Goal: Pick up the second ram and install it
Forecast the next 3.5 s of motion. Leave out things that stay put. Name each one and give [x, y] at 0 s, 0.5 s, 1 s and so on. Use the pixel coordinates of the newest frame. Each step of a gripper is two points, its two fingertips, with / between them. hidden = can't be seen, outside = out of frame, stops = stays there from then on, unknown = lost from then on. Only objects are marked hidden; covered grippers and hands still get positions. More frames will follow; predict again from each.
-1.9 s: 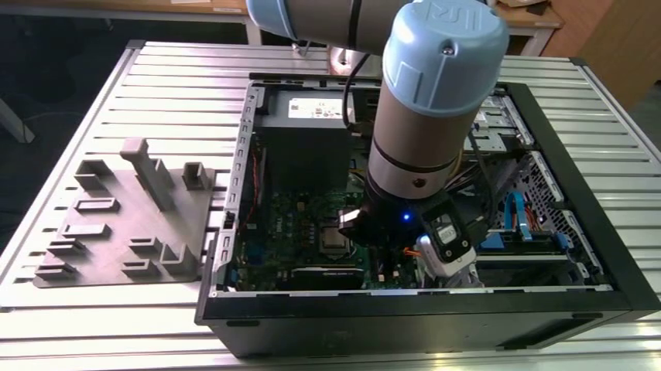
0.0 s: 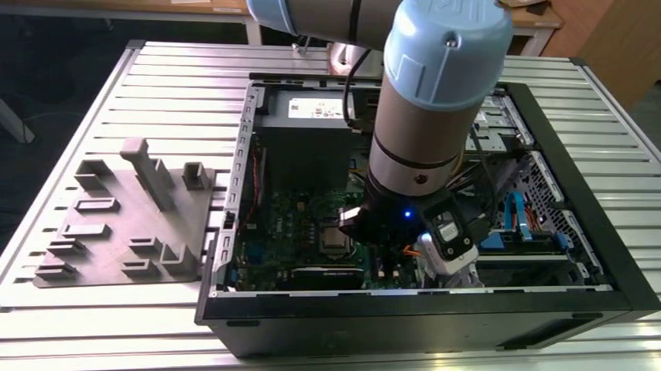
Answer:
gripper: [383, 252]/[383, 252] [385, 247]/[385, 247] [387, 243]/[387, 243] [387, 243]/[387, 243] [386, 239]/[386, 239] [385, 232]/[385, 232] [383, 223]/[383, 223] [382, 215]/[382, 215]

